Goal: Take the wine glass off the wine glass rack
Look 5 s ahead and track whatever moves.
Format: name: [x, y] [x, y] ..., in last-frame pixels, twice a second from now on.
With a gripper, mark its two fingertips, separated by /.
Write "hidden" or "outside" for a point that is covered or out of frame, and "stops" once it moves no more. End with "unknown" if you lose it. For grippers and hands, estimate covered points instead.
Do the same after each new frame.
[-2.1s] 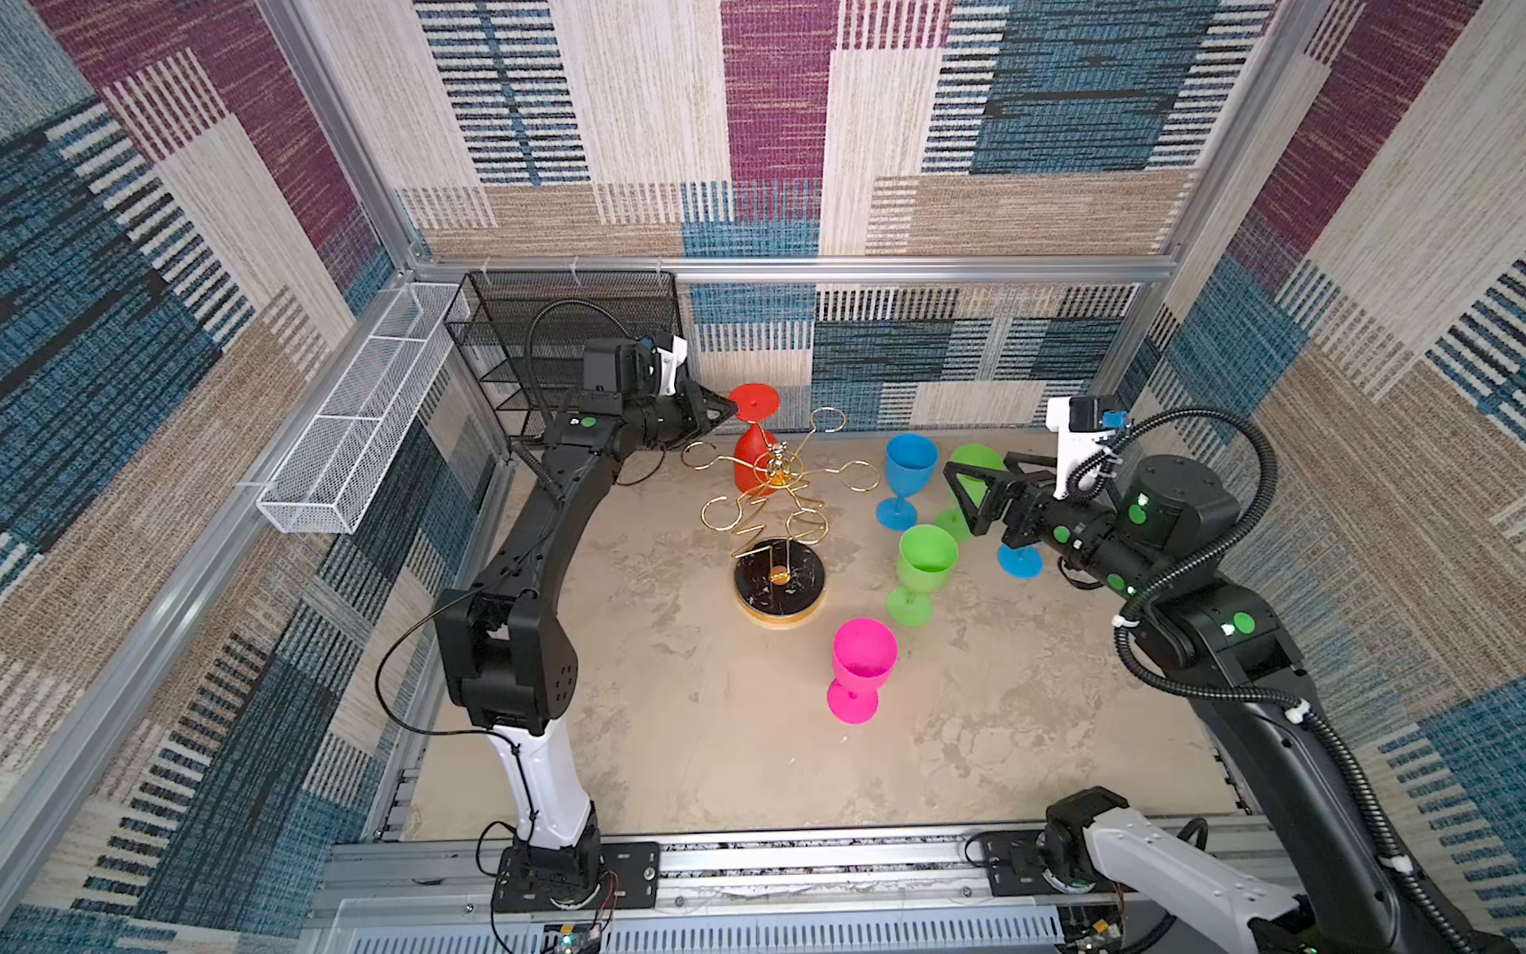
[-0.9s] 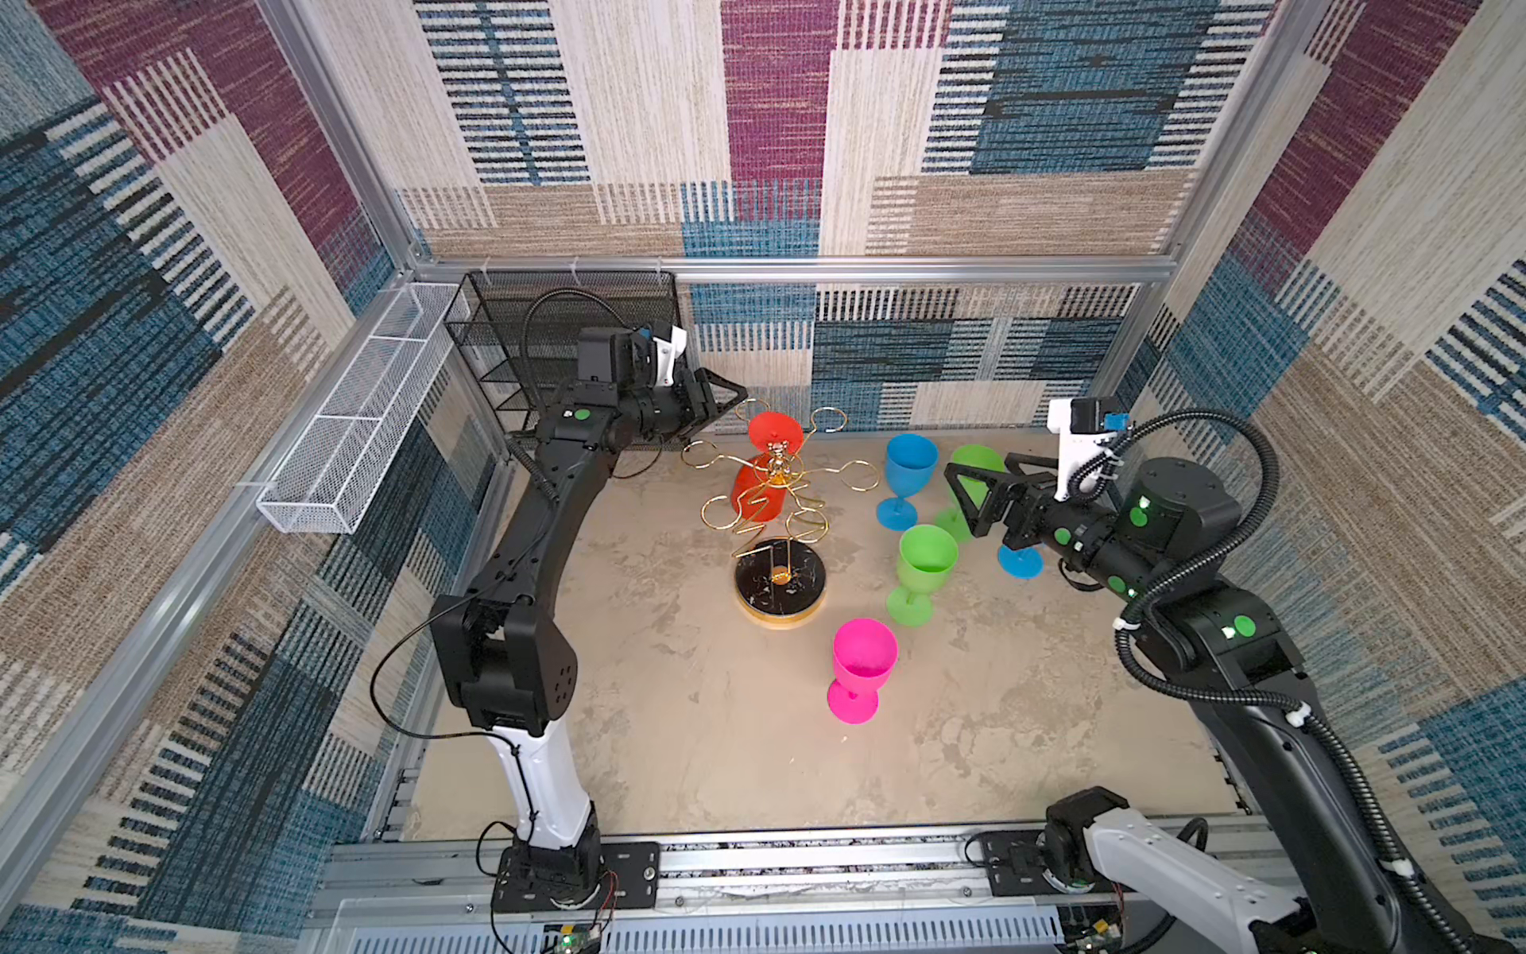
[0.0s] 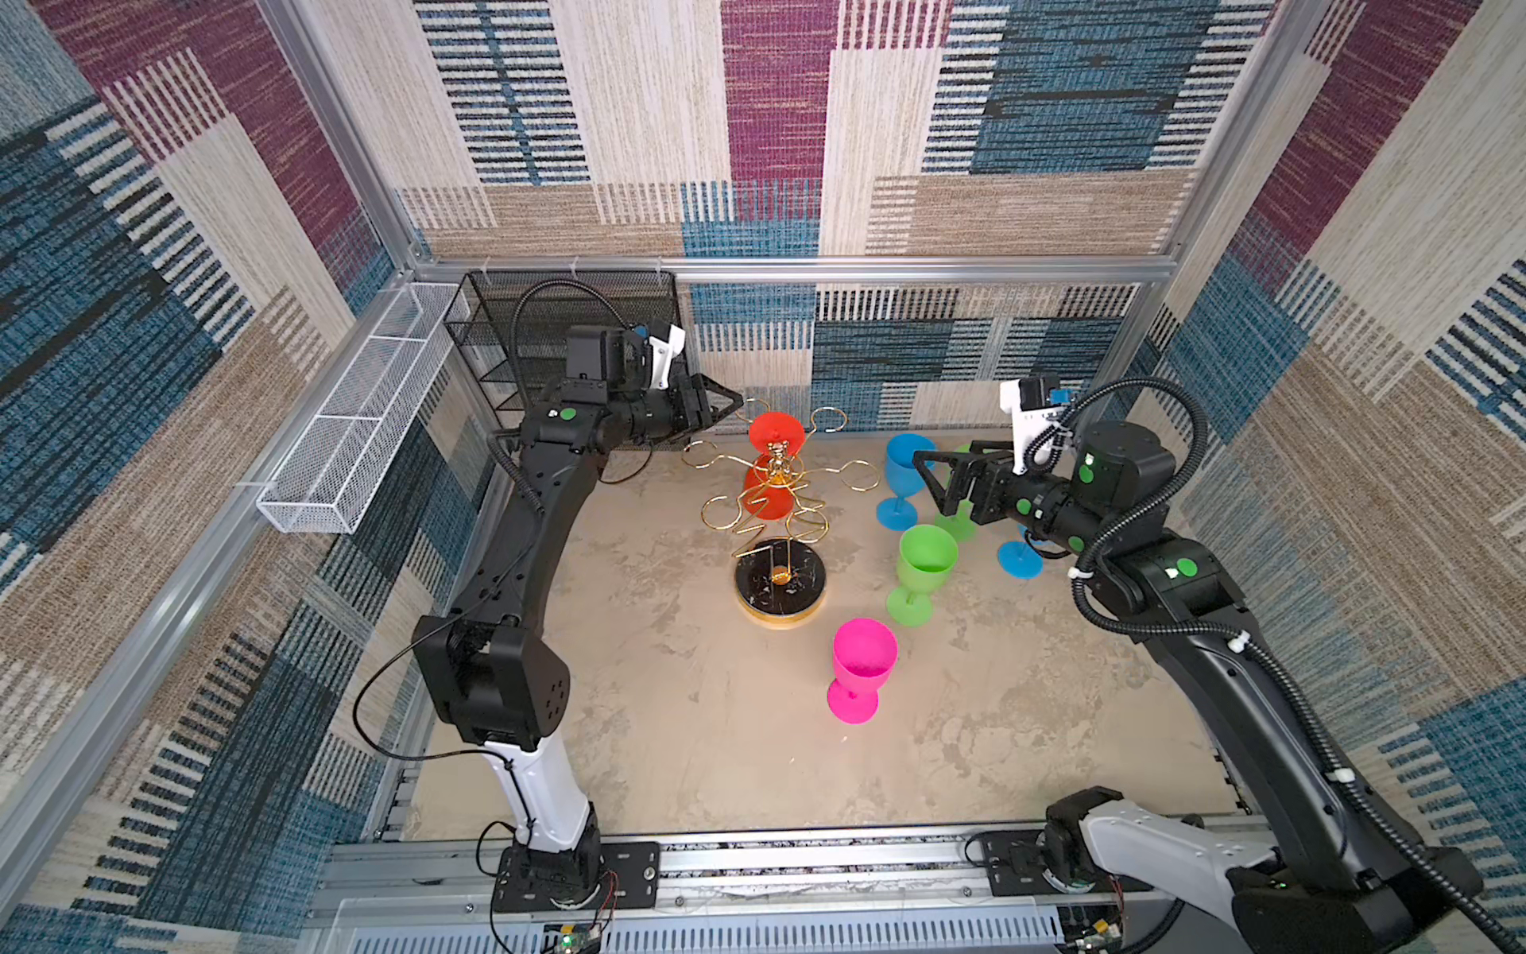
red wine glass: [770, 472] [770, 472] [770, 472] [770, 472] [770, 466] [763, 458] [759, 453] [769, 445] [777, 436] [784, 433] [775, 417]
robot's left gripper: [720, 412]/[743, 401] [744, 433]/[771, 424] [745, 434]/[773, 425] [752, 430]/[773, 423] [758, 429]/[767, 425] [764, 418]/[766, 417] [768, 419]/[770, 418] [773, 409]/[774, 407] [774, 397]/[775, 396] [777, 395]/[779, 394] [768, 378]/[768, 377]
robot's right gripper: [916, 457]/[970, 447] [914, 454]/[968, 444] [918, 455]/[973, 443] [924, 455]/[980, 442] [927, 459]/[985, 447] [930, 461]/[988, 449] [933, 462]/[991, 449] [935, 463]/[993, 450] stops

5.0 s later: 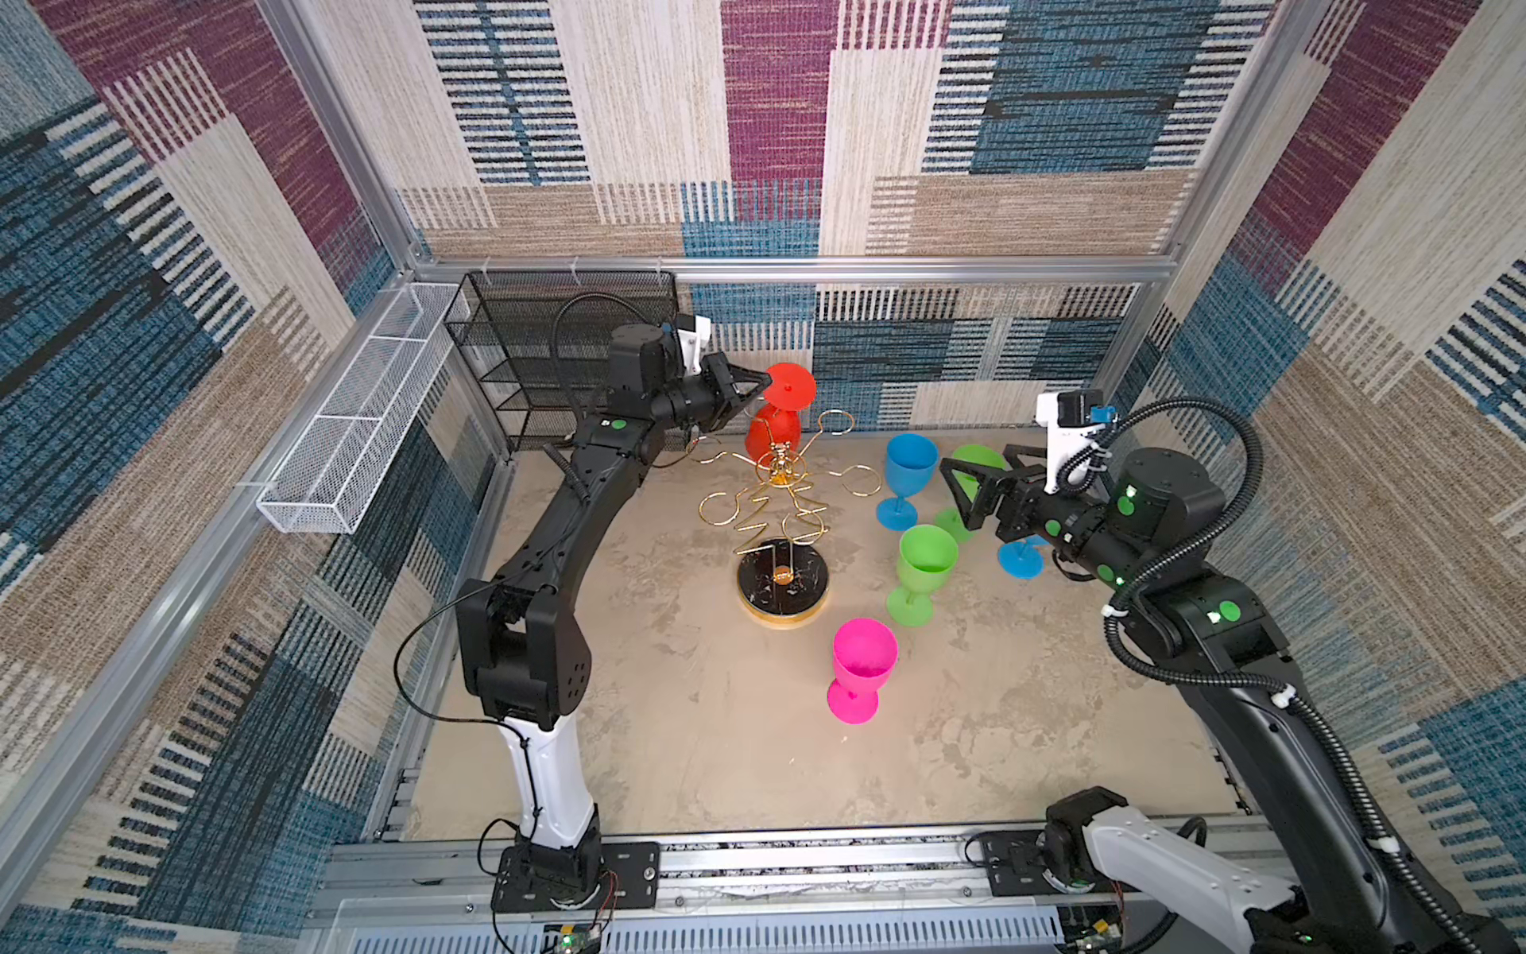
red wine glass: [777, 417] [739, 405] [687, 394] [606, 358] [614, 338] [642, 361] [652, 371] [651, 372] [647, 372] [649, 374] [670, 374]
robot's left gripper: [769, 379]/[770, 378] [730, 366]/[730, 365] [672, 356]/[673, 355] [574, 327]/[575, 325] [556, 302]/[556, 300] [585, 342]/[584, 341] [587, 352]/[586, 351] [587, 350]/[586, 348] [589, 351]/[588, 349] [593, 351]/[592, 350] [594, 351]/[578, 332]
robot's right gripper: [943, 463]/[1003, 450] [943, 463]/[1003, 450] [937, 459]/[998, 447] [910, 442]/[963, 420] [823, 442]/[873, 391] [745, 442]/[791, 368] [672, 424]/[713, 345] [644, 410]/[685, 338] [628, 410]/[668, 342] [629, 418]/[660, 366] [645, 424]/[677, 372]

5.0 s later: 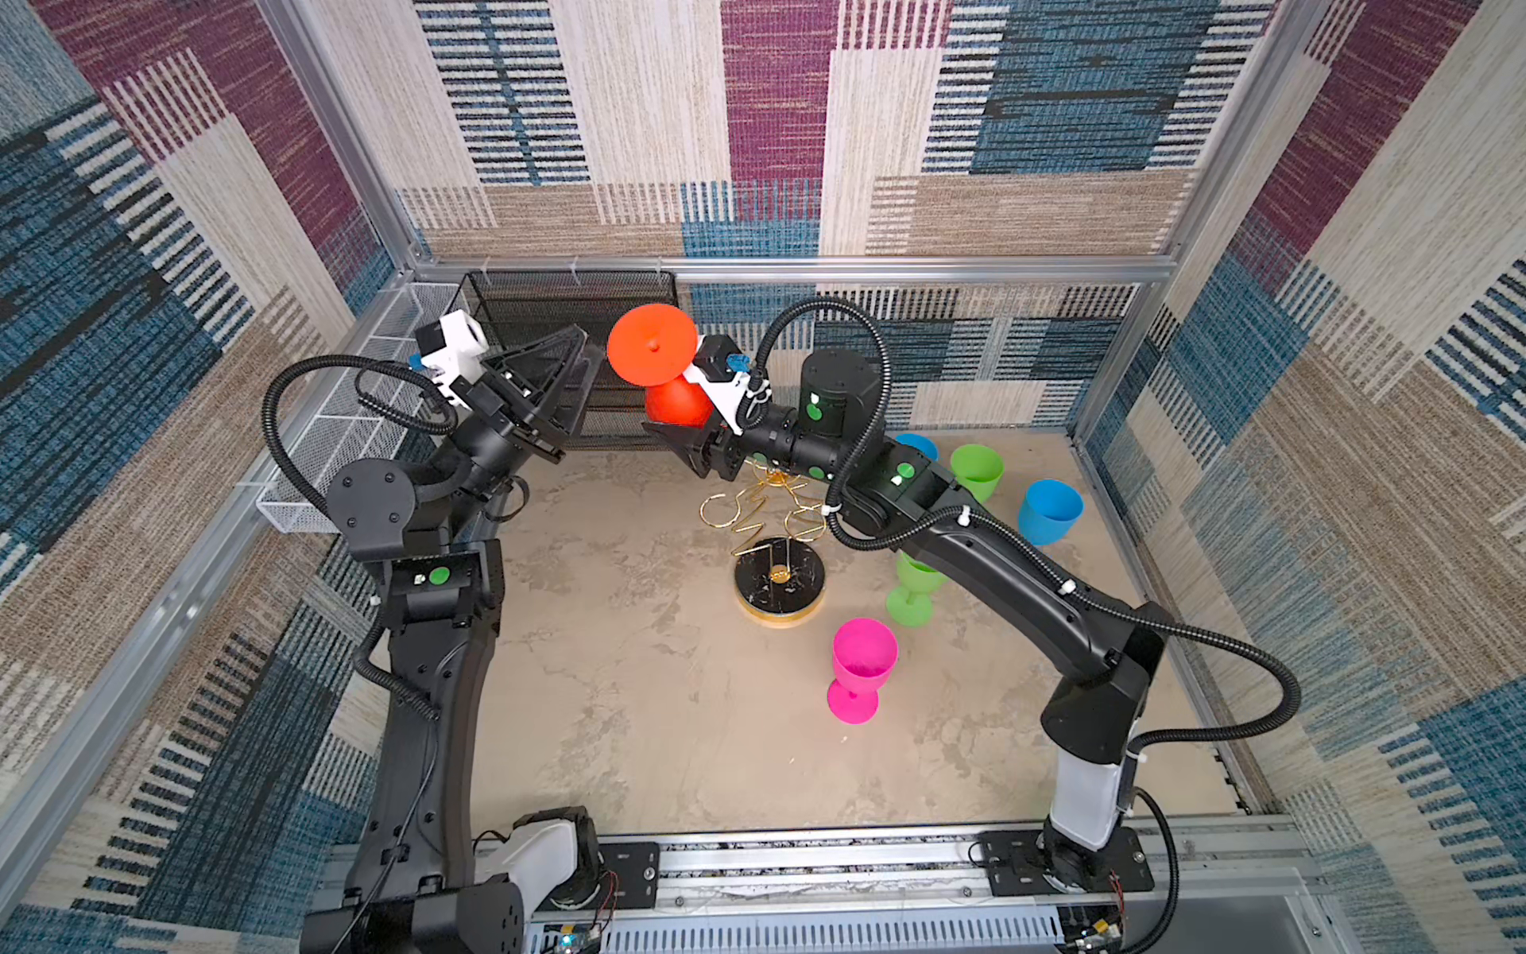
red wine glass: [670, 374] [730, 386] [753, 450] [746, 490] [738, 508] [745, 504] [730, 475] [722, 482] [722, 489] [746, 462] [785, 448]
robot's left gripper: [594, 351]/[578, 332] [575, 352]/[590, 358] [637, 397]/[665, 438] [670, 426]/[691, 471] [686, 446]/[696, 471] [689, 458]/[691, 462] [641, 430]/[644, 432] [629, 453]/[631, 454] [631, 463]/[634, 464] [629, 464]/[632, 466] [570, 466]/[639, 486]
robot's right gripper: [645, 424]/[677, 372] [698, 428]/[733, 377] [738, 512]/[768, 466] [729, 545]/[756, 501] [717, 564]/[741, 520] [721, 570]/[756, 509] [816, 516]/[855, 461] [809, 505]/[842, 469] [768, 492]/[790, 471] [762, 474]/[764, 472] [832, 438]/[835, 436]

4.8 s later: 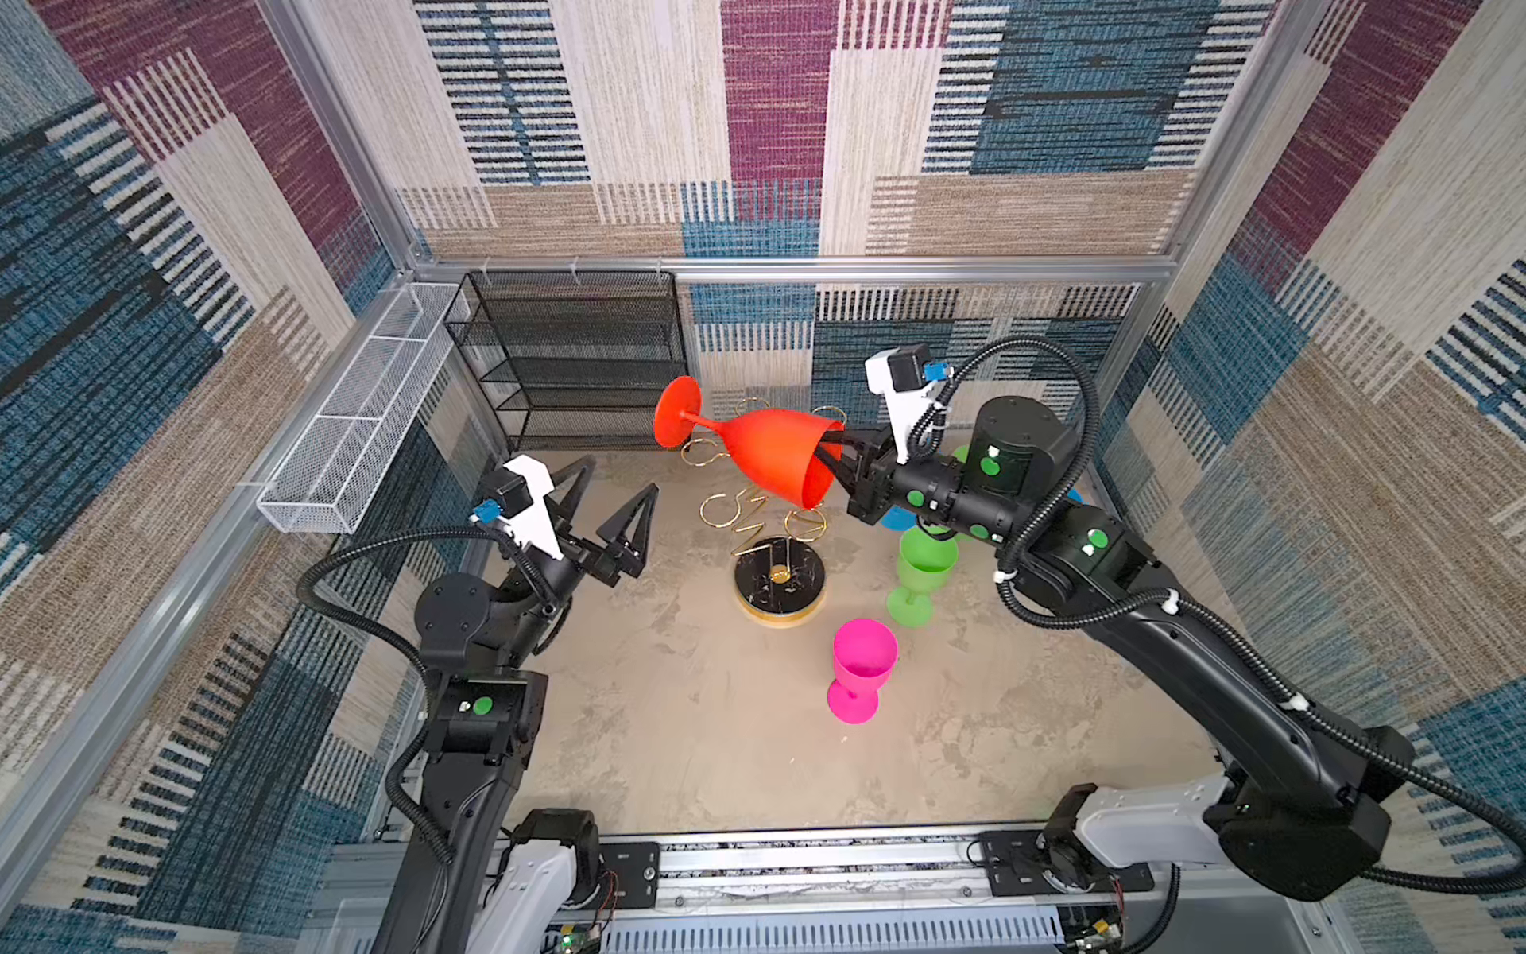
red wine glass: [761, 446] [773, 503] [775, 609] [782, 664] [782, 677] stops
robot's left gripper: [593, 459]/[653, 486] [535, 499]/[605, 494] [502, 517]/[572, 499] [501, 519]/[570, 502] [506, 525]/[574, 509] [507, 530]/[575, 514] [511, 532]/[577, 517] [523, 547]/[590, 537] [540, 578]/[603, 567] [548, 589]/[608, 578] [554, 591]/[613, 581]
robot's right gripper: [805, 440]/[807, 438] [832, 466]/[835, 464] [799, 615]/[802, 611] [818, 653]/[820, 650] [808, 653]/[811, 651] [802, 661]/[811, 653] [790, 623]/[832, 593] [911, 520]/[975, 511] [966, 519]/[1027, 520] [976, 558]/[1039, 555] [980, 573]/[1045, 568]

